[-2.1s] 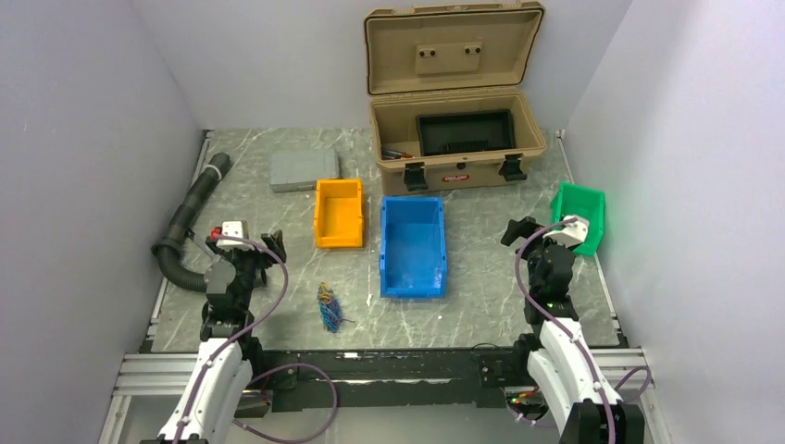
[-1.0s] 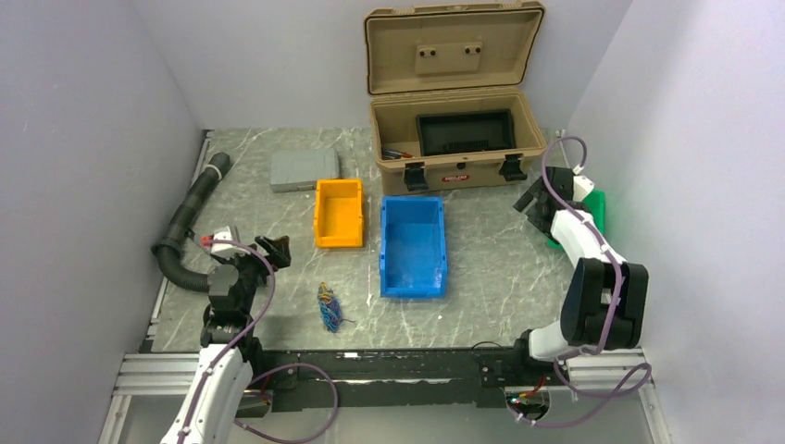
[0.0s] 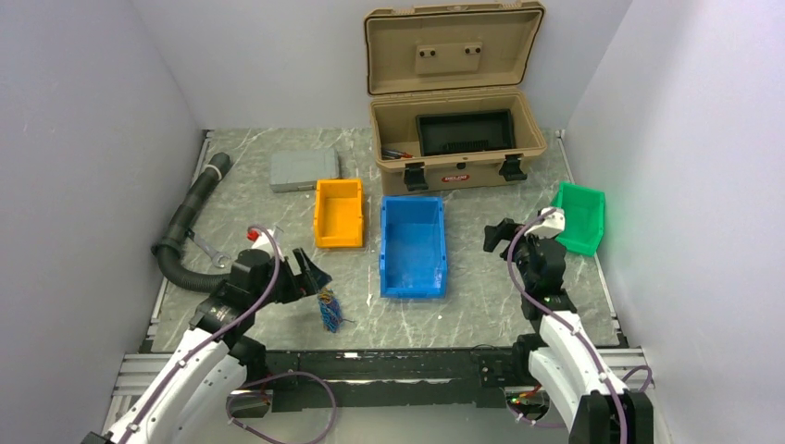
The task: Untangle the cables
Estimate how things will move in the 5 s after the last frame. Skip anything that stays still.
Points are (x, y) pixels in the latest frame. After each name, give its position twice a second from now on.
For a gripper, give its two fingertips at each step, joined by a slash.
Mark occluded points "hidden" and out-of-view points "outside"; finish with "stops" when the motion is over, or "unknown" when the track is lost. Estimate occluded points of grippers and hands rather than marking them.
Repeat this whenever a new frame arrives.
tangled blue, yellow and purple cables: (329, 308) (329, 308) (331, 305) (336, 289) (329, 272) (323, 265) (318, 257) (310, 252) (302, 251) (305, 252) (318, 253)
orange bin: (339, 213) (339, 213) (339, 213) (339, 213) (339, 213) (339, 213) (339, 213) (335, 212) (319, 202) (312, 194) (314, 193)
blue bin: (413, 247) (413, 247) (413, 247) (413, 247) (413, 247) (413, 247) (413, 247) (405, 245) (378, 237) (368, 230) (373, 229)
robot's left gripper: (303, 285)/(329, 277) (314, 307)/(338, 299) (331, 303)/(339, 300) (336, 280)/(336, 280) (330, 268)/(331, 268) (323, 257)/(323, 257) (319, 254)/(319, 254) (308, 247)/(309, 247) (299, 250)/(299, 250) (298, 249)/(298, 249) (318, 249)/(319, 250)
robot's right gripper: (488, 226)/(519, 233) (490, 226)/(521, 231) (490, 226)/(522, 231) (490, 225)/(522, 231) (466, 225)/(496, 225) (428, 223)/(454, 222) (430, 231)/(448, 232) (425, 233)/(429, 233) (388, 220)/(391, 220) (396, 215)/(400, 215) (387, 206)/(418, 209)

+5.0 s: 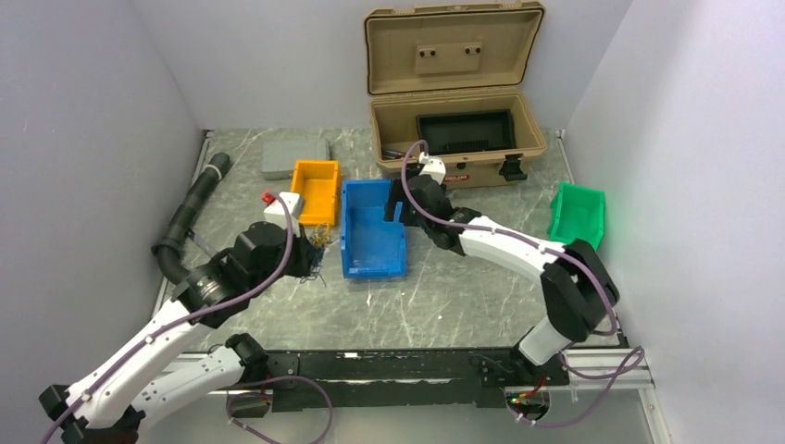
tangled blue, yellow and purple cables: (316, 253) (357, 255) (398, 258) (412, 249) (418, 247) (415, 254) (413, 256) (416, 254) (427, 252) (445, 252) (459, 251)
robot's left gripper: (316, 249)/(316, 249) (366, 256)/(366, 256) (398, 258)/(399, 259) (401, 251)/(406, 257) (385, 240)/(399, 260) (393, 248)/(406, 263) (409, 256)/(409, 256) (392, 249)/(392, 249) (376, 246)/(376, 246) (362, 244)/(388, 259) (293, 218)/(325, 211)
robot's right gripper: (387, 207)/(417, 209) (402, 238)/(429, 229) (405, 270)/(422, 253) (407, 256)/(408, 256) (423, 249)/(424, 248) (418, 256)/(419, 255) (416, 257)/(417, 256) (428, 249)/(429, 248) (468, 243)/(469, 243) (468, 246)/(470, 246) (474, 247)/(475, 247)

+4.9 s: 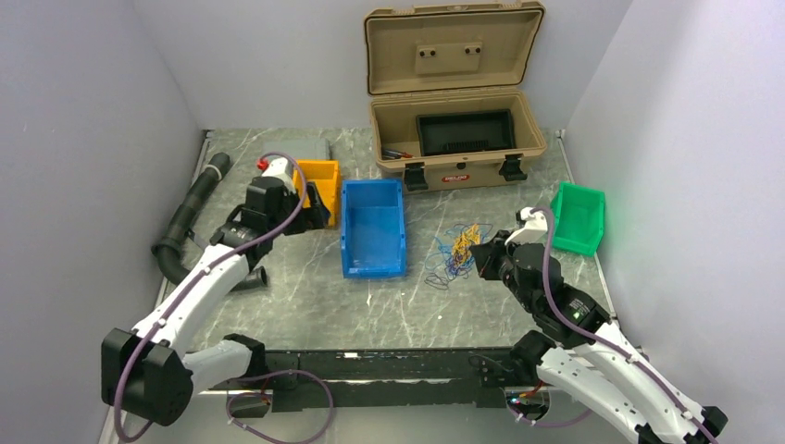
orange bin: (314, 193) (314, 193) (299, 196) (281, 225) (277, 236) stops
robot's left gripper: (298, 219)/(330, 214) (292, 194)/(321, 187) (294, 196)/(318, 182) (262, 248)/(281, 225) (270, 216)/(302, 203) (279, 226)/(311, 226) (289, 234)/(305, 237) (288, 210)/(292, 209) (262, 225)/(285, 209) (267, 208)/(300, 194) (323, 219)/(356, 214)

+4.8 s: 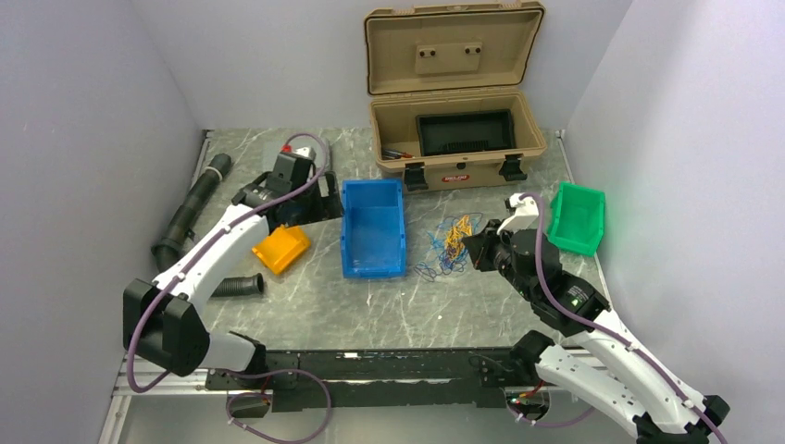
tangled blue, yellow and purple cables: (453, 245) (453, 245) (454, 245) (455, 245) (454, 245) (439, 251) (411, 261) (408, 259) (423, 253) (430, 257) (444, 267)
blue bin: (373, 229) (371, 229) (361, 230) (343, 218) (345, 206) stops
robot's left gripper: (308, 219)/(342, 212) (336, 226)/(364, 223) (332, 227)/(336, 226) (309, 222)/(312, 221) (315, 206)/(331, 199) (317, 197)/(350, 193) (377, 245)/(397, 263) (398, 248)/(411, 265) (406, 249)/(406, 249) (385, 242)/(385, 242) (362, 238)/(374, 245)
robot's right gripper: (466, 238)/(468, 238) (465, 239)/(467, 239) (467, 239)/(468, 239) (468, 239)/(470, 239) (469, 240)/(470, 240) (458, 243)/(459, 243) (424, 252)/(426, 252) (417, 255)/(418, 255) (441, 248)/(443, 248) (484, 249)/(486, 250) (477, 246)/(478, 246)

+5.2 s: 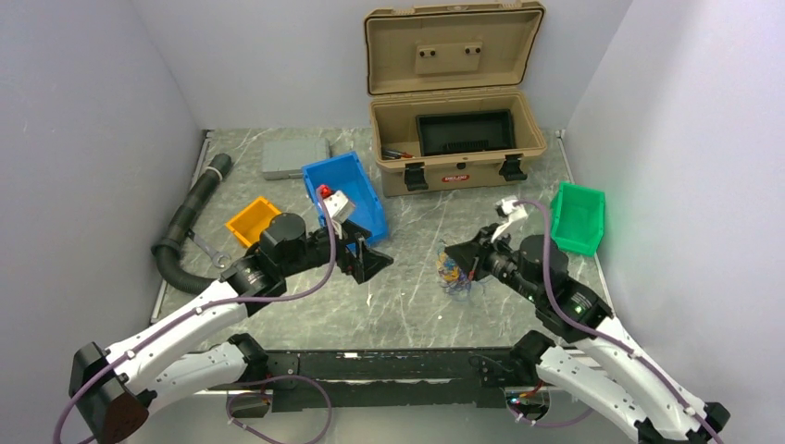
tangled blue, yellow and purple cables: (456, 272) (395, 280) (404, 266) (406, 266) (409, 264) (411, 265) (417, 262) (418, 252) (416, 255) (412, 264) (412, 269)
robot's left gripper: (372, 234)/(392, 258) (407, 248)/(422, 274) (424, 256)/(424, 256) (422, 261)/(422, 261) (426, 256)/(426, 257) (426, 249)/(430, 259) (421, 251)/(424, 260) (402, 242)/(402, 242) (347, 231)/(347, 231) (387, 247)/(387, 247) (400, 246)/(400, 246)
robot's right gripper: (446, 248)/(447, 247) (424, 243)/(425, 242) (427, 225)/(428, 224) (447, 224)/(469, 215) (415, 284)/(429, 263) (423, 264)/(423, 264) (427, 260)/(428, 259) (454, 242)/(454, 242) (519, 246)/(520, 246) (454, 243)/(484, 237) (404, 278)/(418, 255)

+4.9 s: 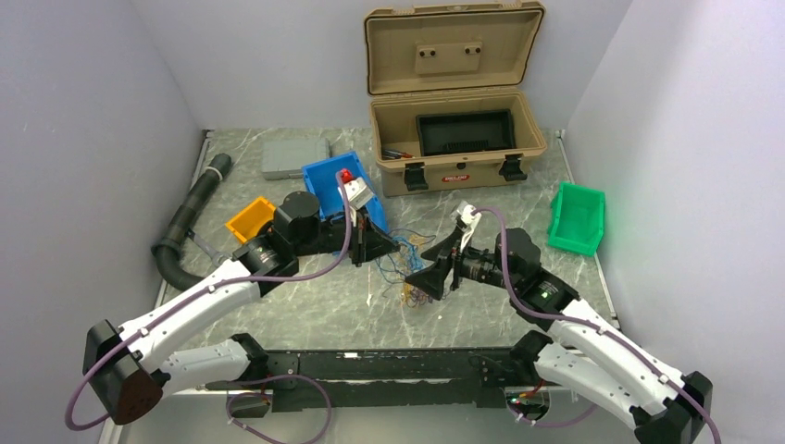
tangled blue, yellow and purple cables: (411, 270) (420, 263) (430, 257) (440, 258) (443, 261) (442, 261) (442, 261) (442, 261) (445, 260) (453, 262) (460, 263)
robot's left gripper: (399, 246)/(399, 246) (394, 238)/(394, 238) (377, 234)/(377, 234) (367, 230)/(374, 234) (362, 232)/(383, 246) (376, 256)/(396, 269) (390, 256)/(408, 271) (403, 256)/(418, 273) (414, 244)/(429, 262) (416, 246)/(431, 263) (420, 253)/(435, 266)
robot's right gripper: (406, 277)/(421, 255) (431, 240)/(431, 240) (488, 235)/(489, 236) (505, 235)/(509, 237) (467, 239)/(497, 241) (448, 261)/(477, 262) (444, 267)/(473, 270) (443, 273)/(473, 277) (453, 276)/(455, 277) (464, 258)/(465, 258) (502, 259)/(502, 259)

